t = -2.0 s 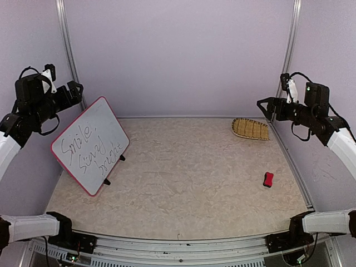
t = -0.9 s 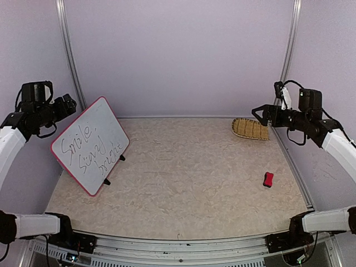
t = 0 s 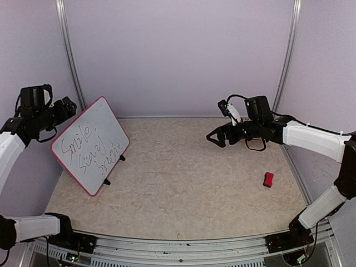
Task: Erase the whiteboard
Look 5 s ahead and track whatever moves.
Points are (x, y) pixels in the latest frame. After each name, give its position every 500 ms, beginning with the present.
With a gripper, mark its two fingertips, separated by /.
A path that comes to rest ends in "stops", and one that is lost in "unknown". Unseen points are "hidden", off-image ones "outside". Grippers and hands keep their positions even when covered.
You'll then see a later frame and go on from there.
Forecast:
robot's left gripper: (59, 116)/(76, 105) (78, 104)/(101, 93) (97, 123)/(118, 113) (107, 140)/(128, 127) (111, 156)/(129, 143) (112, 162)/(128, 150) (115, 163)/(129, 151) (118, 165)/(129, 155) (120, 163)/(129, 155) (119, 162)/(126, 156) (121, 161)/(125, 157)
robot's right gripper: (208, 137)/(222, 130) (210, 136)/(226, 128) (213, 131)/(229, 124) stops

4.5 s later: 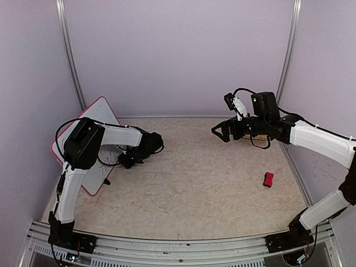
red-framed whiteboard: (92, 146) (92, 146) (93, 144) (98, 141) (107, 137) (120, 136) (133, 135) (143, 134) stops
robot's left gripper: (119, 162)/(126, 156) (121, 161)/(125, 157) (122, 160)/(124, 158) (126, 159)/(128, 157) (135, 159)/(137, 157) (147, 159)/(149, 157) (158, 160)/(161, 159) (167, 164)/(170, 162) (166, 165)/(176, 162) (165, 169)/(181, 164) (160, 163)/(182, 157)
robot's right gripper: (212, 130)/(228, 122) (212, 130)/(228, 122) (212, 130)/(227, 122) (212, 130)/(227, 122) (212, 130)/(227, 122) (213, 128)/(230, 121) (216, 127)/(234, 120) (217, 125)/(235, 119) stops

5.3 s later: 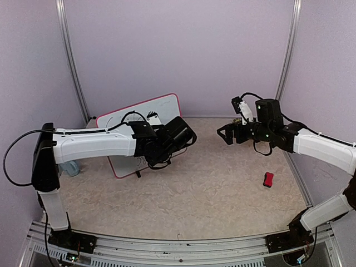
red-framed whiteboard: (144, 135) (144, 135) (144, 135) (144, 135) (144, 135) (144, 135) (144, 135) (144, 135) (144, 135) (148, 138) (156, 142)
robot's left gripper: (151, 146)/(175, 137) (118, 136)/(142, 125) (96, 122)/(119, 108) (80, 121)/(98, 106) (82, 128)/(99, 114) (83, 133)/(100, 119) (83, 134)/(99, 120) (84, 137)/(100, 122) (82, 136)/(98, 121) stops
robot's right gripper: (218, 131)/(235, 125) (201, 147)/(218, 138) (183, 160)/(199, 149) (172, 161)/(188, 151) (168, 164)/(181, 157) (166, 166)/(176, 160) (166, 166)/(174, 161) (166, 163)/(172, 161) (167, 163)/(169, 162) (172, 165)/(174, 164) (180, 169)/(182, 168)

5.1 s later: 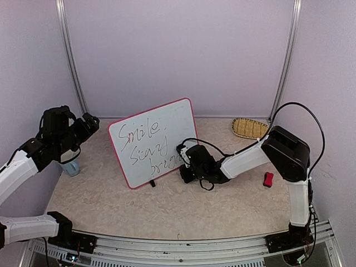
red-framed whiteboard: (156, 142) (164, 144) (171, 145) stops
robot's left gripper: (82, 135)/(97, 119) (84, 134)/(99, 118) (86, 134)/(100, 118) (88, 134)/(103, 118) (90, 133)/(104, 118) (94, 138)/(108, 123) (92, 144)/(106, 129) (94, 145)/(108, 130) stops
robot's right gripper: (181, 169)/(183, 168) (192, 172)/(194, 171) (194, 173)/(201, 170) (192, 171)/(209, 164) (207, 164)/(229, 160) (231, 158)/(252, 160) (249, 163)/(269, 170) (261, 170)/(278, 178) (262, 173)/(275, 178) (263, 175)/(273, 179) (265, 174)/(273, 178)

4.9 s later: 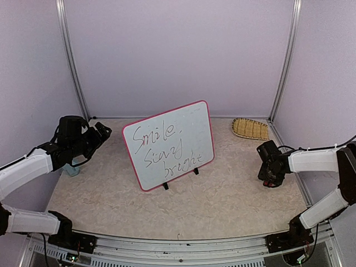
red and black eraser: (268, 180) (268, 180) (268, 180) (267, 174) (252, 155) (233, 148) (215, 143) (201, 140) (194, 141) (186, 144) (178, 147)
robot's left gripper: (96, 145)/(109, 129) (96, 145)/(110, 130) (96, 146)/(110, 131) (96, 147)/(110, 132) (98, 148)/(112, 133) (103, 142)/(118, 130) (101, 139)/(115, 129) (103, 140)/(113, 136) (109, 136)/(118, 136) (121, 131)/(128, 134) (127, 126)/(131, 130)
robot's right gripper: (265, 175)/(274, 178) (265, 175)/(274, 178) (266, 177)/(273, 179) (268, 174)/(273, 176) (254, 155)/(258, 156) (224, 148)/(229, 146) (204, 141)/(209, 138) (201, 142)/(205, 139) (192, 144)/(197, 140) (186, 146)/(190, 141) (178, 150)/(183, 146)

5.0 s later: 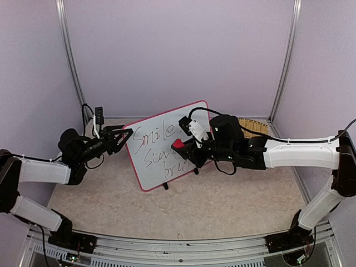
red and black eraser: (179, 147) (173, 146) (164, 140) (156, 135) (148, 124) (141, 130) (137, 136) (139, 143) (142, 152) (140, 145) (140, 146)
robot's right gripper: (178, 150)/(183, 146) (172, 149)/(177, 144) (164, 143)/(168, 139) (156, 138)/(161, 133) (146, 127)/(152, 123) (140, 137)/(146, 133) (136, 138)/(142, 133) (138, 141)/(144, 136) (141, 149)/(146, 145) (139, 141)/(144, 137) (140, 138)/(145, 133)

